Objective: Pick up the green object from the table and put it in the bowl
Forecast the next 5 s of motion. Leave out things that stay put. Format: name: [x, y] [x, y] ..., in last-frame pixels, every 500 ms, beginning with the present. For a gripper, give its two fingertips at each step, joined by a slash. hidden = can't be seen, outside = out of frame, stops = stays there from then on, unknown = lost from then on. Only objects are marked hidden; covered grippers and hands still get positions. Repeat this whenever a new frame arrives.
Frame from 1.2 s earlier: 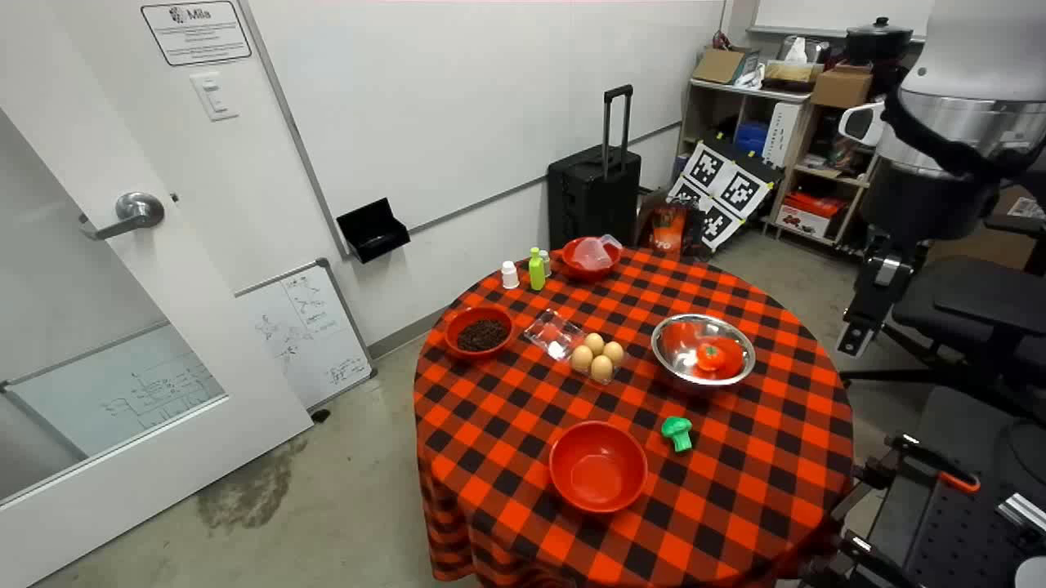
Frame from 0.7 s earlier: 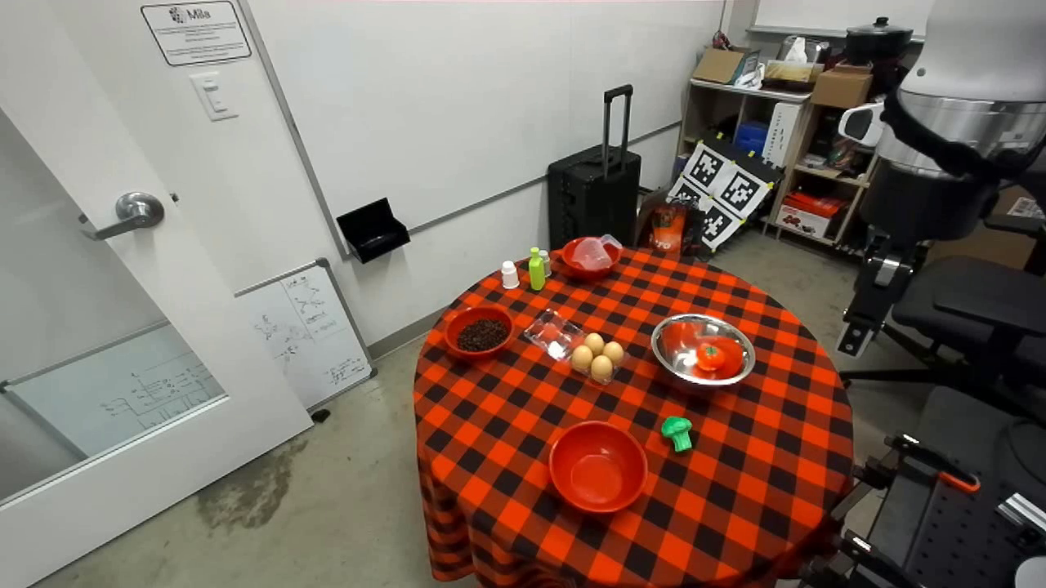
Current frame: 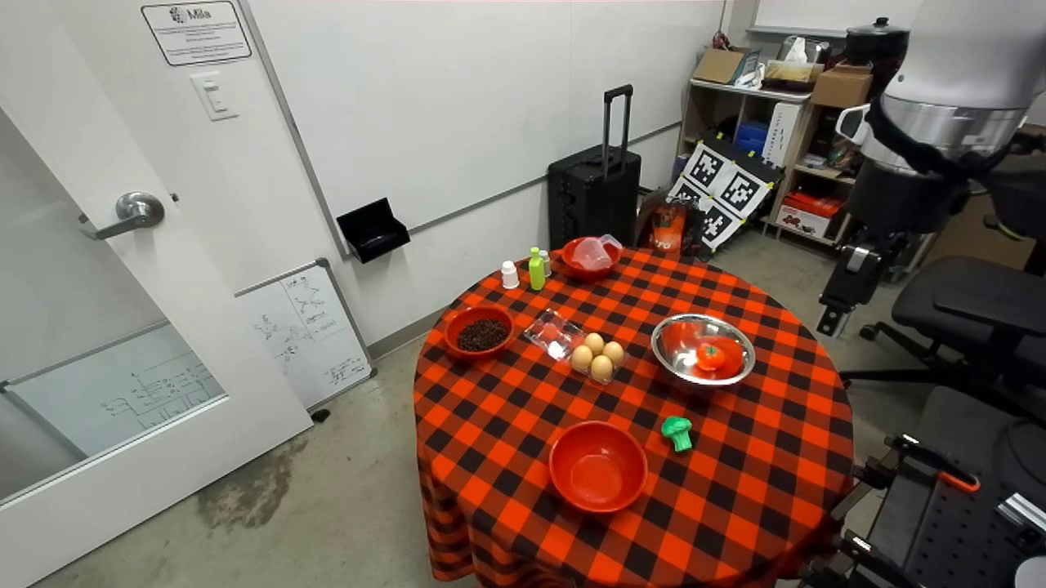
green toy broccoli: [677, 433] [677, 433] [677, 433] [677, 433] [677, 433] [677, 433] [676, 428] [675, 416] [686, 376] [702, 338] [712, 342]
gripper: [854, 297]/[824, 330] [816, 343]/[781, 371] [762, 383]/[730, 412] [721, 410]/[691, 440] [698, 413]/[673, 445] [691, 412]/[669, 444] [686, 425]/[671, 446] [679, 421]/[669, 435] [675, 380]/[667, 390] [702, 342]/[691, 351] [721, 346]/[709, 353]

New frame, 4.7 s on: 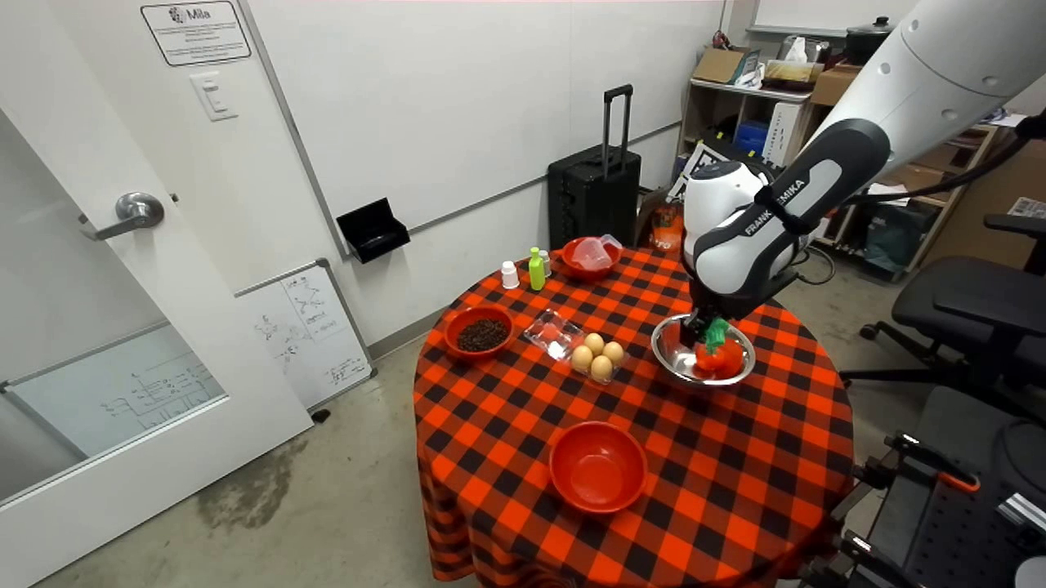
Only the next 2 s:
green toy broccoli: [714, 335] [710, 348] [701, 364] [693, 369] [689, 369]
gripper: [715, 339]/[704, 348] [718, 356]/[706, 363] [709, 365]/[691, 376] [713, 354]/[680, 373] [711, 340]/[678, 357]

